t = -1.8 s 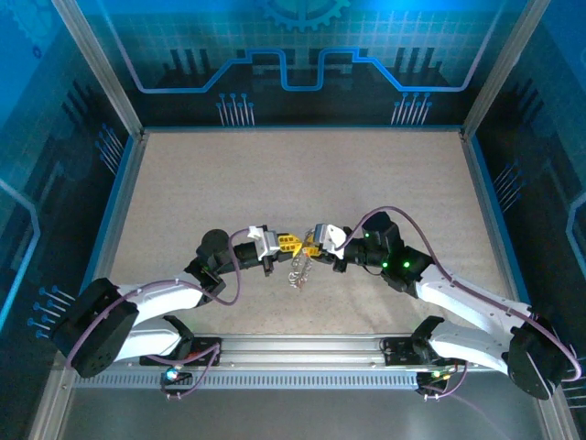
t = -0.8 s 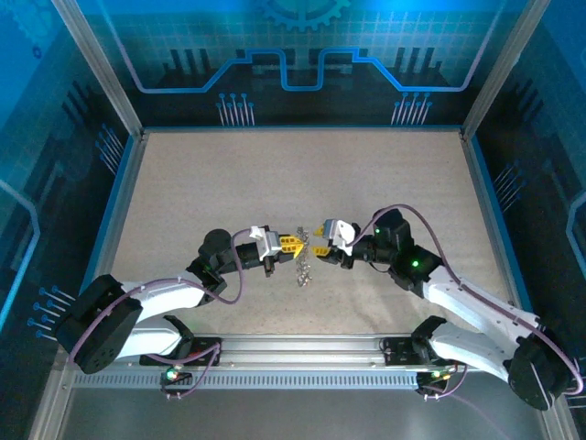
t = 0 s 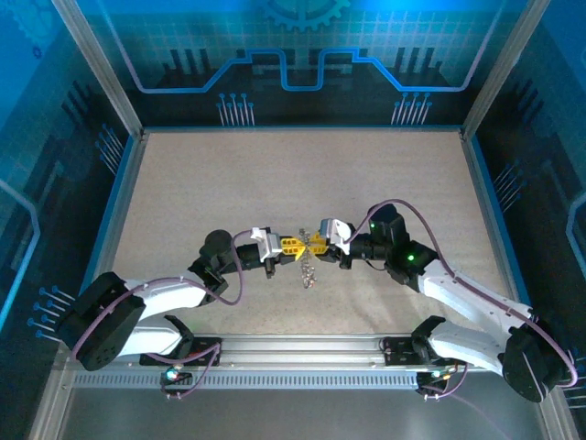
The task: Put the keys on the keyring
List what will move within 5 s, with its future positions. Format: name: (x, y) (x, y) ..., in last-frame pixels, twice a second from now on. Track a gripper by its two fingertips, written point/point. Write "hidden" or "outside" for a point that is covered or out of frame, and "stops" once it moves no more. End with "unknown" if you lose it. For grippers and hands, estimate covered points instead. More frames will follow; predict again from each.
robot's right gripper: (310, 248)/(311, 242) (309, 246)/(309, 246) (312, 245)/(312, 245) (313, 245)/(313, 245) (313, 245)/(313, 245) (309, 246)/(309, 246) (308, 246)/(308, 246) (312, 251)/(313, 240) (312, 253)/(314, 244) (308, 262)/(309, 249) (308, 264)/(308, 258)

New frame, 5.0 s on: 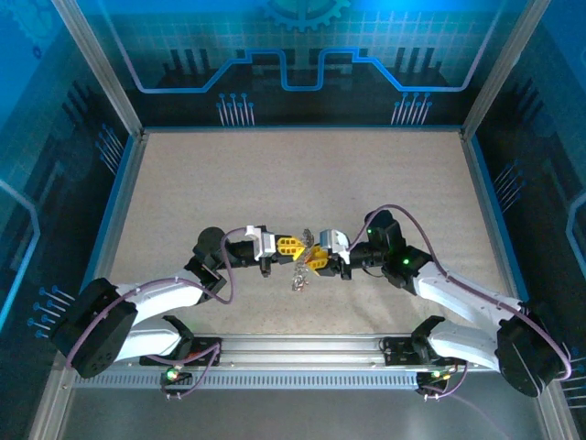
metal ring disc with keyrings: (303, 259) (302, 258) (302, 257) (299, 257) (295, 256) (290, 256) (295, 258) (302, 261) (307, 263) (303, 257) (305, 258)
robot's right gripper: (308, 264)/(308, 258) (310, 259)/(310, 259) (315, 248)/(315, 247) (314, 239)/(314, 238) (319, 243)/(319, 243) (312, 243)/(312, 243) (311, 251)/(311, 244) (318, 252)/(319, 239) (313, 246)/(313, 242) (311, 245)/(311, 242) (313, 247)/(315, 239)

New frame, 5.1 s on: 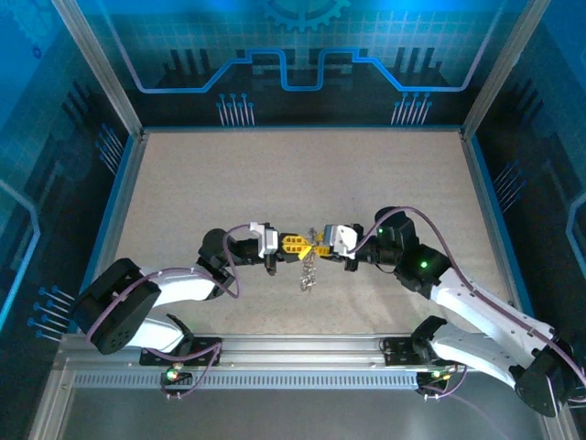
metal ring disc with keyrings: (309, 259) (307, 263) (313, 255) (315, 254) (316, 254) (315, 256) (314, 258) (316, 256) (317, 249) (316, 239) (301, 234)
key with red tag: (316, 249) (312, 258) (317, 252) (318, 254) (320, 253) (324, 248) (328, 244) (326, 243) (322, 238) (317, 227) (302, 218)
robot's left gripper: (311, 246)/(311, 246) (311, 246)/(311, 247) (311, 247)/(311, 247) (311, 247)/(311, 247) (313, 244)/(313, 244) (313, 244)/(313, 244) (315, 246)/(315, 246) (315, 243)/(315, 244) (312, 234)/(314, 248) (290, 223)/(302, 244) (215, 213)/(246, 213)
robot's right gripper: (315, 247)/(316, 240) (319, 252)/(321, 242) (325, 259)/(329, 244) (322, 261)/(326, 245) (316, 259)/(317, 253) (323, 251)/(323, 251) (329, 242)/(329, 242) (330, 239)/(330, 238) (328, 226)/(328, 225) (325, 206)/(325, 206) (312, 198)/(312, 198)

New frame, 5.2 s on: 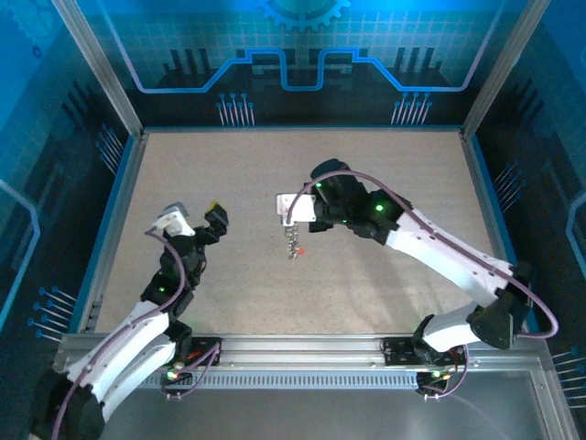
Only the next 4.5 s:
metal ring disc with keyrings: (292, 233) (241, 243) (239, 245) (255, 247) (259, 251) stops
key with red tag: (294, 215) (247, 224) (247, 229) (282, 241) (295, 249) stops
robot's left gripper: (185, 215)/(215, 204) (167, 232)/(195, 213) (168, 241)/(195, 221) (174, 240)/(201, 221) (176, 241)/(202, 223) (187, 232)/(215, 219) (203, 213)/(235, 218) (196, 212)/(228, 217) (190, 208)/(222, 209) (191, 205)/(222, 205)
robot's right gripper: (299, 204)/(299, 204) (251, 223)/(251, 223) (250, 229)/(250, 228) (285, 237)/(285, 237) (297, 246)/(297, 245) (312, 251)/(313, 244) (343, 219)/(370, 197) (387, 223)/(420, 220) (379, 208)/(410, 204) (379, 204)/(410, 200)

